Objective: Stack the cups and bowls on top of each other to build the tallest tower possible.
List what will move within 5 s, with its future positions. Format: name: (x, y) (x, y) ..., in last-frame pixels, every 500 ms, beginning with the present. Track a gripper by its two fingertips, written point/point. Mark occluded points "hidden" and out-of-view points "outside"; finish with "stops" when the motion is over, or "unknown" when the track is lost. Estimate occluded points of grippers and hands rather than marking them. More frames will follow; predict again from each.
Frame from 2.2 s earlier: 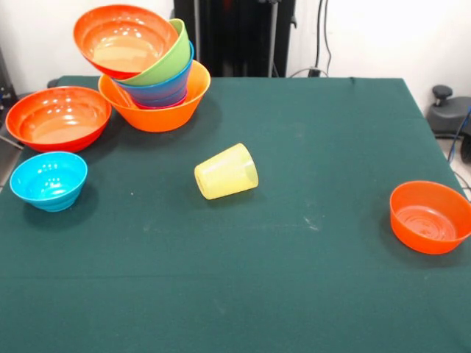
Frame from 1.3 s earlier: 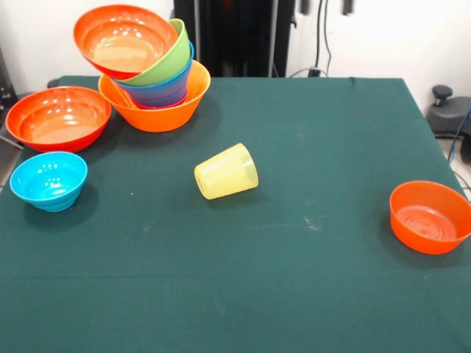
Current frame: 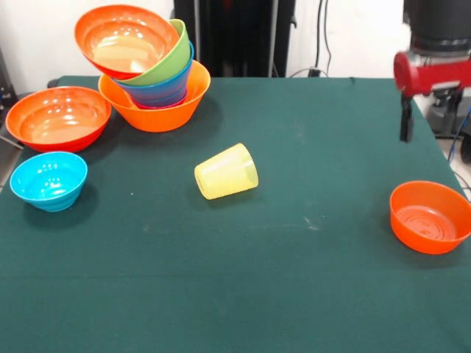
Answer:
small orange bowl: (431, 217) (431, 217) (431, 217) (431, 217) (431, 217) (431, 217) (431, 217) (431, 217) (429, 218) (430, 219) (428, 207)
gripper: (447, 135)/(417, 140) (395, 168)/(369, 171) (363, 178)/(341, 181) (364, 169)/(342, 171) (377, 148)/(352, 148) (389, 150)/(362, 149) (400, 172)/(371, 171) (405, 186)/(378, 186) (402, 206)/(377, 207) (398, 218)/(385, 218) (399, 223)/(397, 223)

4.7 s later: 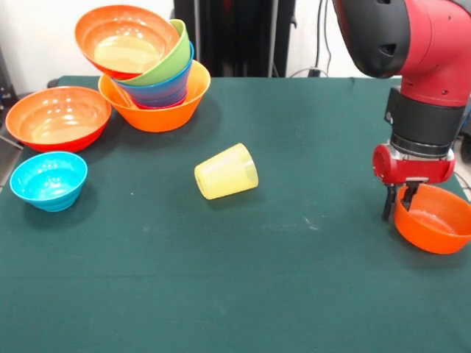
small orange bowl: (436, 219) (423, 198) (415, 158) (384, 72) (337, 36) (292, 44) (273, 37) (258, 8) (269, 0) (256, 1) (231, 1)
gripper: (398, 221)/(394, 221) (399, 220)/(397, 220) (373, 156)/(373, 156) (345, 63)/(345, 63) (299, 40)/(299, 40) (253, 51)/(253, 51) (238, 49)/(238, 49) outside outside outside outside

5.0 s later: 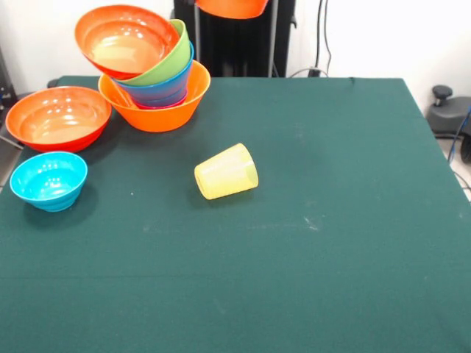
small orange bowl: (231, 1) (216, 1) (208, 1) (196, 2) (166, 1) (134, 0) hidden hidden (133, 46) stops
gripper: (198, 0)/(198, 0) (185, 3)/(185, 3) (177, 4)/(177, 4) (163, 6)/(163, 6) outside outside outside outside outside outside outside

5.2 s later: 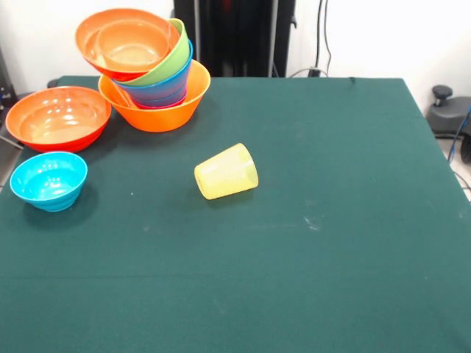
gripper: outside outside (350, 20)/(317, 29) (308, 61)/(272, 71) (277, 93)/(243, 102) (260, 134)/(228, 141) (265, 147)/(237, 154) (272, 144)/(246, 151) (262, 147)/(236, 153) (245, 153)/(219, 158) (263, 123)/(240, 121)

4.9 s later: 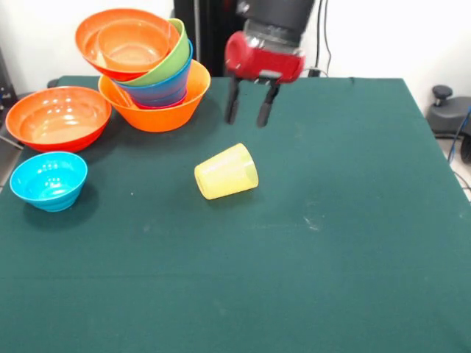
yellow plastic cup: (227, 173) (227, 173) (227, 173) (227, 173) (227, 173) (227, 173) (227, 173) (227, 173) (227, 173) (224, 174) (222, 181)
gripper: (262, 123)/(239, 121) (241, 105)/(214, 97) (172, 120)/(143, 110) (176, 133)/(148, 125) (181, 129)/(153, 121) (200, 129)/(172, 121) (239, 132)/(212, 126) (270, 142)/(246, 138) (269, 154)/(246, 152) (256, 159)/(233, 157) (253, 172)/(229, 169)

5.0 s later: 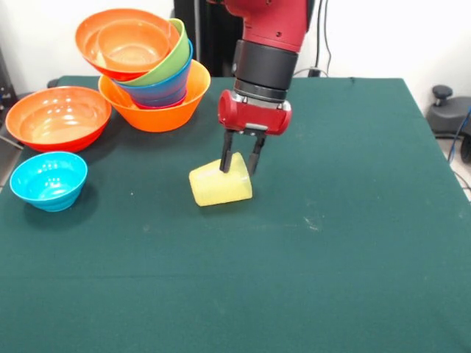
yellow plastic cup: (222, 181) (217, 181) (218, 179) (225, 160) (217, 101) (222, 53) (224, 26) (220, 11) (215, 8) (208, 7) (195, 4)
gripper: (253, 172)/(229, 169) (234, 177)/(228, 176) (223, 176)/(221, 175) (212, 155)/(212, 155) (185, 90)/(185, 90) (208, 39)/(208, 39) (209, 6)/(209, 6) outside outside outside outside

